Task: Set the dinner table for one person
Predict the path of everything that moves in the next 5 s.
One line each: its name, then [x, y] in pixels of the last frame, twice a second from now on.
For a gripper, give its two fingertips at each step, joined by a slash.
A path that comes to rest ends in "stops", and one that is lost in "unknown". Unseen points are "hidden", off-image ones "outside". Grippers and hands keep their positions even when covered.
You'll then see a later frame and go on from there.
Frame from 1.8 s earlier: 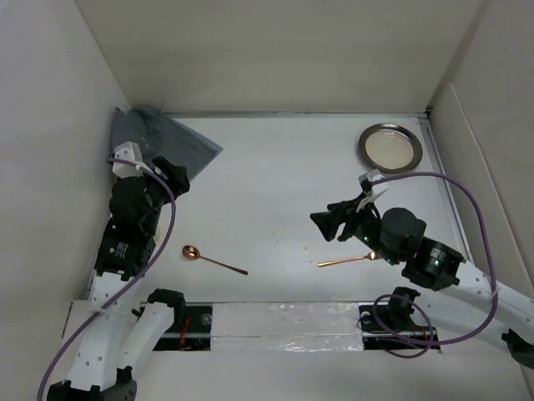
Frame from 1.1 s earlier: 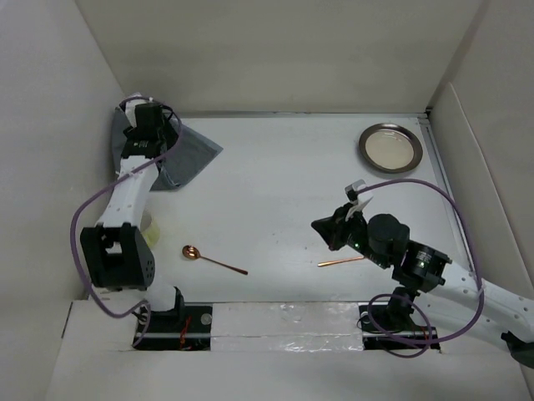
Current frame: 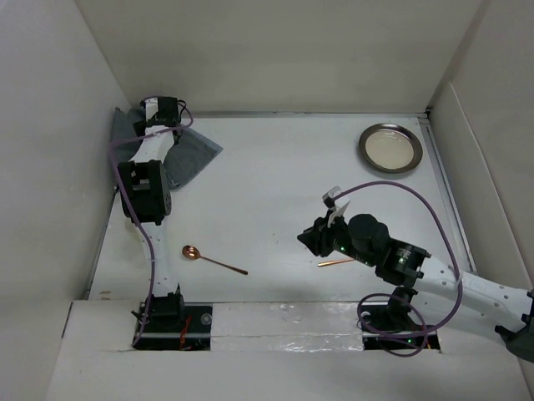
grey striped cloth placemat: [162, 149] [162, 149] [167, 146] [197, 142] [235, 143] stops
robot's left gripper: [144, 150]/[161, 145] [140, 152]/[155, 148] [152, 153]/[154, 152] [252, 128]/[255, 128] [284, 162]/[303, 161] [207, 181]/[220, 170] [210, 188]/[220, 175] [213, 173]/[221, 162] [213, 175]/[221, 162] [218, 166]/[219, 164] [207, 145]/[208, 144]
robot's right gripper: [297, 236]/[302, 232] [296, 236]/[301, 233] [295, 240]/[299, 237] [306, 223]/[310, 221] [320, 214]/[323, 213] [316, 219]/[322, 218] [308, 222]/[317, 219] [299, 226]/[307, 221] [298, 226]/[306, 222] [295, 229]/[302, 223] [312, 210]/[312, 210]

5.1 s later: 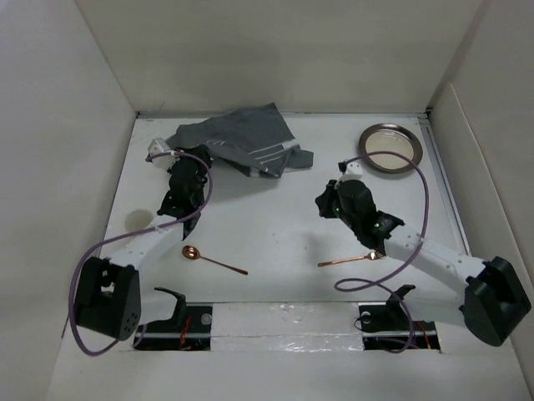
grey striped cloth placemat: [238, 142] [230, 152] [231, 165] [231, 166] [231, 166] [231, 166] [262, 167] [299, 171] [273, 168] [268, 100] [265, 166]
robot's left gripper: [200, 145]/[202, 144] [194, 183]/[195, 182] [190, 202]/[191, 200] [192, 206]/[193, 204] [193, 205]/[194, 203] [193, 205]/[195, 204] [193, 181]/[194, 180] [175, 135]/[177, 134] [191, 92]/[193, 90] [168, 110]/[169, 109] [195, 208]/[197, 206]
robot's right gripper: [317, 199]/[317, 199] [302, 165]/[318, 170] [282, 168]/[296, 172] [322, 181]/[333, 187] [319, 177]/[328, 183] [320, 179]/[321, 180] [335, 149]/[335, 149] [412, 114]/[412, 114] [358, 99]/[358, 99] [362, 101]/[362, 101] [342, 198]/[342, 198]

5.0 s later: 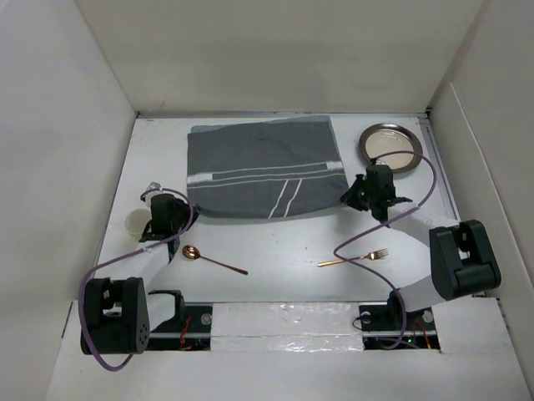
grey striped cloth placemat: [265, 169] [271, 177] [275, 185] [276, 187] stops
metal-rimmed cream plate: [390, 148] [390, 148] [390, 148] [390, 148] [390, 148] [390, 148] [390, 146] [388, 144] [372, 116] [298, 167] [279, 188]
robot's left gripper: [195, 209]/[197, 207] [192, 219]/[193, 218] [195, 230]/[196, 229] [196, 232]/[199, 228] [187, 186]/[196, 181] [191, 190]/[203, 188] [191, 190]/[203, 189] [189, 191]/[199, 189] [189, 191]/[199, 189] [182, 189]/[193, 187] [182, 189]/[193, 188]
robot's right gripper: [342, 198]/[342, 198] [349, 213]/[349, 213] [352, 225]/[352, 225] [353, 224]/[361, 228] [389, 180]/[399, 194] [397, 168]/[401, 184] [397, 160]/[398, 169] [400, 160]/[400, 160] [394, 136]/[394, 136] [309, 183]/[309, 183] [305, 191]/[305, 191]

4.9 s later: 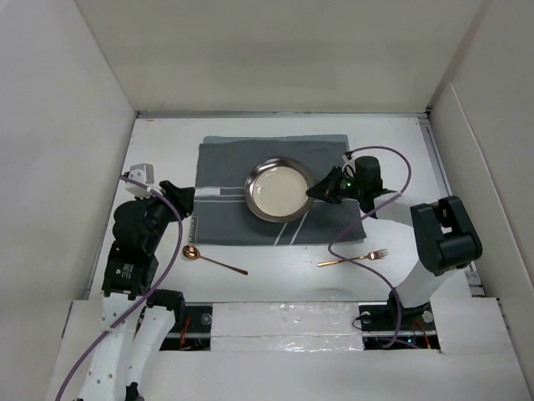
pale green mug: hidden hidden hidden [143, 228] [143, 228] hidden hidden hidden hidden [244, 121] [327, 122]
robot's left gripper: [182, 189]/[193, 188] [182, 189]/[193, 188] [182, 189]/[193, 188] [185, 179]/[187, 179] [115, 170]/[131, 176] [125, 185]/[141, 195] [125, 194]/[141, 204] [133, 195]/[147, 203] [137, 191]/[152, 196] [160, 185]/[175, 188] [186, 199]/[201, 199]
robot's right gripper: [306, 192]/[306, 192] [300, 186]/[300, 187] [297, 190]/[304, 196] [315, 170]/[315, 170] [189, 224]/[196, 217] [143, 249]/[162, 234] [145, 247]/[165, 234] [145, 237]/[157, 230] [151, 232]/[154, 230] [214, 155]/[218, 154] [332, 127]/[336, 128]

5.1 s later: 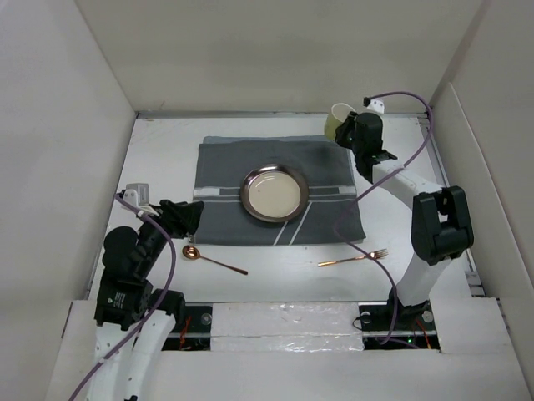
pale green mug: [339, 122] [335, 138] [335, 142] stops
copper spoon: [214, 260] [214, 260] [214, 260] [214, 260] [214, 260] [214, 260] [213, 261] [215, 260] [241, 228] [306, 190] [322, 187]
robot's left gripper: [187, 201]/[202, 201] [190, 203]/[205, 203] [190, 203]/[205, 203] [188, 203]/[203, 203] [171, 200]/[184, 197] [152, 206]/[165, 199] stops
robot's right gripper: [336, 129]/[340, 130] [337, 142]/[340, 143] [335, 146]/[339, 147] [335, 131]/[351, 135] [262, 214]/[262, 214] [213, 264]/[221, 253] [205, 265]/[211, 256] [210, 260]/[210, 260] [235, 215]/[235, 215] [314, 175]/[314, 175] [321, 185]/[321, 185]

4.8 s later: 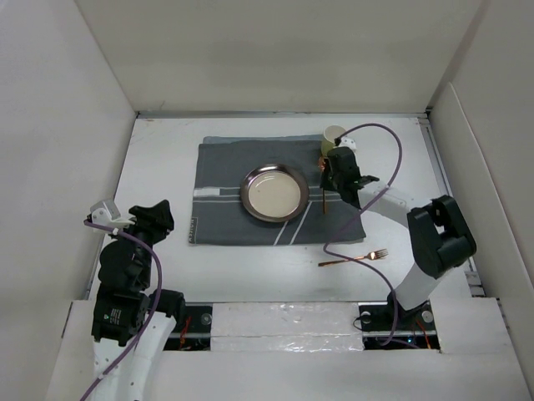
copper spoon: [323, 185] [321, 189] [320, 192] stops
copper fork: [354, 258] [354, 258] [354, 258] [354, 258] [354, 258] [354, 258] [354, 258] [354, 258] [352, 257] [340, 246] [271, 184]
robot's left gripper: [152, 207]/[165, 200] [152, 207]/[165, 200] [154, 207]/[167, 200] [195, 192]/[198, 192] [235, 169]/[237, 169] [336, 222]/[347, 232] [347, 244]/[357, 258] [357, 251]/[365, 264] [361, 257]/[362, 259] [353, 238]/[355, 240] [258, 168]/[261, 168]
robot's right gripper: [324, 179]/[324, 179] [321, 184]/[321, 184] [317, 187]/[323, 188] [325, 165]/[325, 165] [386, 160]/[386, 160] [416, 170]/[416, 170] [445, 175]/[445, 175] [436, 175]/[436, 175] [436, 175]/[436, 175] [428, 170]/[428, 170] [359, 176]/[359, 176]

